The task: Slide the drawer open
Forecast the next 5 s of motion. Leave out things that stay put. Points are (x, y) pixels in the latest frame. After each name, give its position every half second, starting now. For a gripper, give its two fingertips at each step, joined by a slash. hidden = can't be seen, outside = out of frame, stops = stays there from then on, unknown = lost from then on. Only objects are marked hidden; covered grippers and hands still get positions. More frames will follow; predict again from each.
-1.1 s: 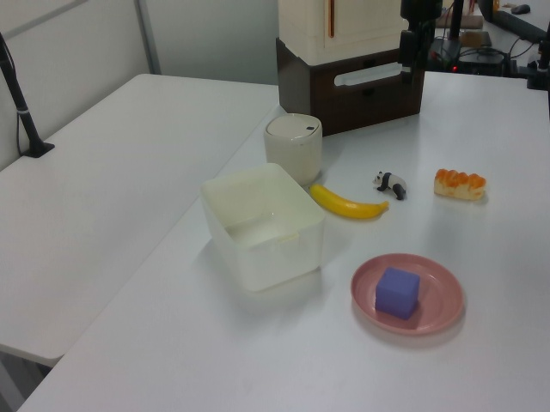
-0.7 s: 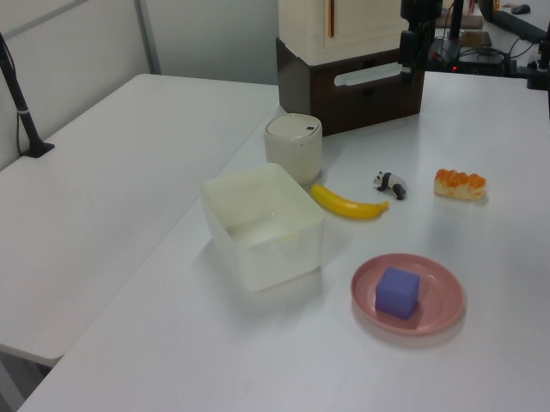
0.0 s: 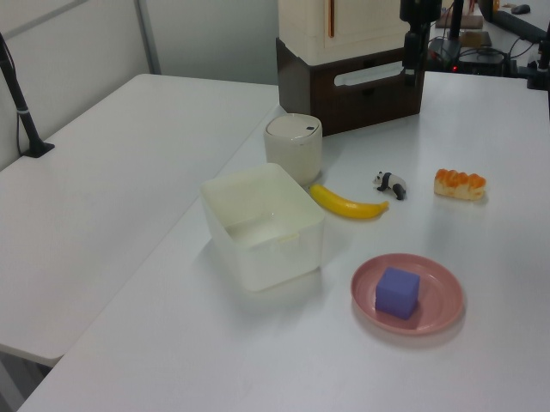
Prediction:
gripper: (417, 69)/(411, 85) (404, 71)/(411, 88) (378, 72)/(389, 94) (366, 64)/(375, 89) (364, 63)/(374, 89) (366, 68)/(374, 88) (372, 69)/(382, 87) (374, 74)/(380, 86) stops

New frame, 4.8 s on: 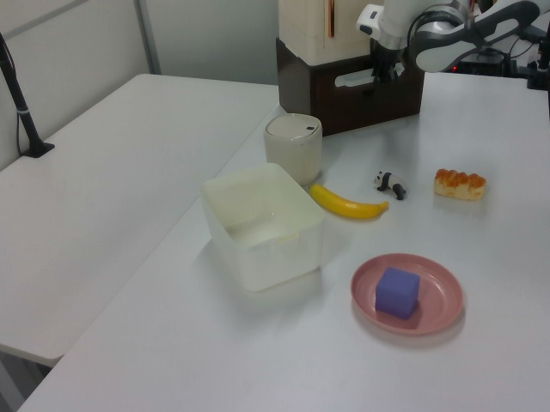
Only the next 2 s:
dark brown drawer with white handle: (369, 76) (371, 80) (375, 84) stops
gripper: (376, 77)/(377, 81) (380, 81)/(382, 85) (385, 86)/(387, 91) (386, 89)/(389, 98) (375, 97)/(384, 125)

